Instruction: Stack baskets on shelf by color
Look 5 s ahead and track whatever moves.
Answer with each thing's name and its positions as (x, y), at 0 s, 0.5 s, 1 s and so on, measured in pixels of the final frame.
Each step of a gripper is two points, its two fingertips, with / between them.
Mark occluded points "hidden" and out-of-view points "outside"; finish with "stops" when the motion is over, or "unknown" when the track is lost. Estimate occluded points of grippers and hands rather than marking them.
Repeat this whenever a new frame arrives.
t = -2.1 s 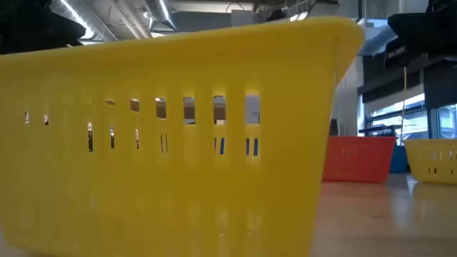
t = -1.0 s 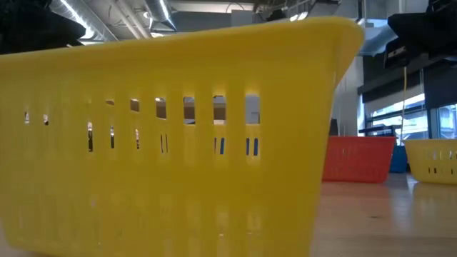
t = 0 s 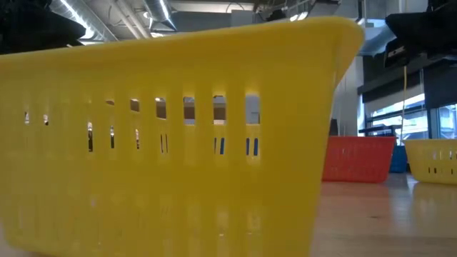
left gripper: (86, 30)/(81, 46) (88, 31)/(84, 43) (88, 28)/(81, 31) (85, 19)/(77, 15) (92, 11)/(89, 10) (97, 16)/(93, 14) stops
right gripper: (386, 19)/(385, 63) (363, 30)/(391, 61) (358, 17)/(395, 39) (363, 15)/(402, 23) (378, 23)/(408, 23) (370, 29)/(377, 54) (321, 82)/(346, 91) (310, 118)/(337, 122) (310, 138)/(330, 142) (320, 144)/(329, 145) (318, 142)/(326, 143)

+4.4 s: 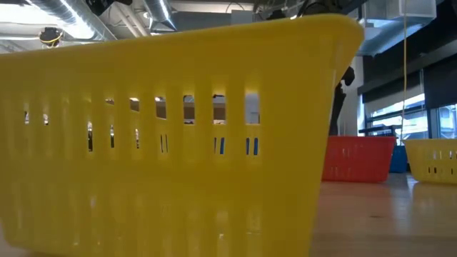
red plastic basket: (353, 159) (351, 156) (348, 153) (327, 113) (292, 47) (253, 24) (221, 34) hidden (207, 76) (207, 80) (207, 82)
left gripper: (99, 15)/(96, 14) (99, 15)/(95, 14) (99, 16)/(95, 14) (98, 16)/(95, 15) (98, 16)/(94, 15) (98, 16)/(94, 15) (97, 17)/(94, 15) (97, 17)/(94, 15) (97, 17)/(94, 15) (101, 17)/(93, 15) (118, 16)/(92, 15)
right gripper: (320, 144)/(330, 146) (318, 142)/(326, 144) (316, 140)/(323, 141) (302, 102)/(308, 103) (279, 41)/(286, 41) (252, 18)/(259, 17) (224, 33)/(230, 33) (211, 63)/(218, 63) (213, 72)/(220, 72) (214, 76)/(221, 76) (214, 76)/(221, 76)

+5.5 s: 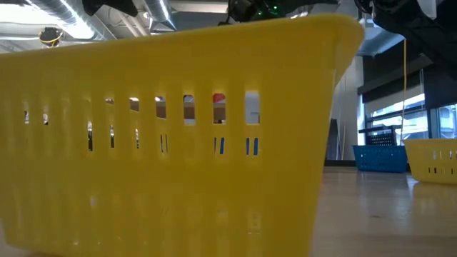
red plastic basket: (207, 83) (202, 87) (197, 89) (197, 89) (198, 89) (198, 90) (199, 90) (201, 93) (203, 95) stops
left gripper: (135, 15)/(90, 14) (135, 15)/(90, 14) (135, 18)/(89, 16) (137, 32)/(87, 23) (149, 47)/(107, 42) (161, 63)/(127, 60) (171, 76)/(144, 76) (174, 79)/(151, 79) (177, 82)/(159, 82) (162, 76)/(144, 75) (136, 64)/(114, 63)
right gripper: (214, 77)/(221, 77) (201, 78)/(224, 78) (187, 76)/(216, 76) (181, 72)/(209, 72) (191, 74)/(217, 74) (202, 77)/(225, 77) (212, 78)/(233, 78) (217, 74)/(237, 74) (223, 69)/(241, 69) outside outside

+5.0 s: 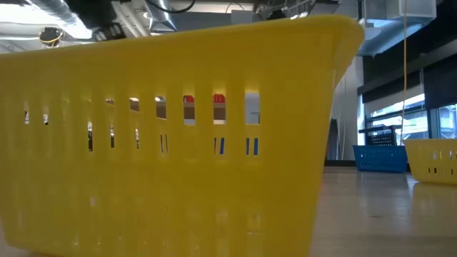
yellow plastic basket: hidden hidden hidden hidden hidden hidden hidden hidden hidden (29, 54) (94, 21)
left gripper: (136, 64)/(114, 63) (111, 43)/(87, 44) (95, 41)/(68, 43) (91, 68)/(60, 68) (85, 94)/(49, 94) (74, 119)/(33, 119) (66, 138)/(29, 138) (61, 157)/(32, 157) (50, 157)/(39, 157) (71, 89)/(63, 89) (114, 31)/(109, 30)

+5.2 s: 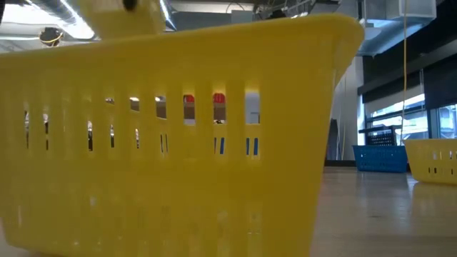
yellow plastic basket: (120, 9) hidden hidden (159, 91) (159, 92) (159, 93) stops
left gripper: (131, 7)/(127, 6) (147, 39)/(142, 39) (163, 71)/(157, 71) (164, 83)/(158, 83) (165, 88)/(159, 88) (169, 88)/(159, 88) (180, 84)/(157, 84) (182, 67)/(156, 67) outside outside outside

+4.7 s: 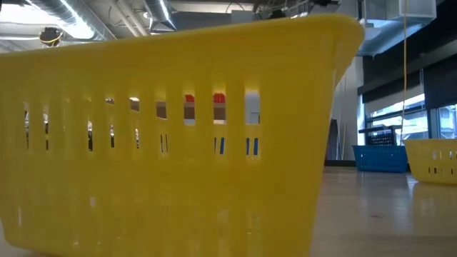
blue plastic basket: (236, 151) (236, 151) (236, 151) (236, 151) (236, 151) (236, 151) (224, 151) (167, 150) (154, 150) stops
left gripper: outside outside outside outside outside outside outside outside outside (114, 29)/(107, 30) (140, 83)/(120, 83)
right gripper: outside outside (263, 71)/(276, 71) (257, 126)/(269, 126) (257, 146)/(268, 146) (257, 146)/(268, 146) (243, 150)/(254, 150) (219, 150)/(231, 150) (228, 99)/(241, 99) outside outside

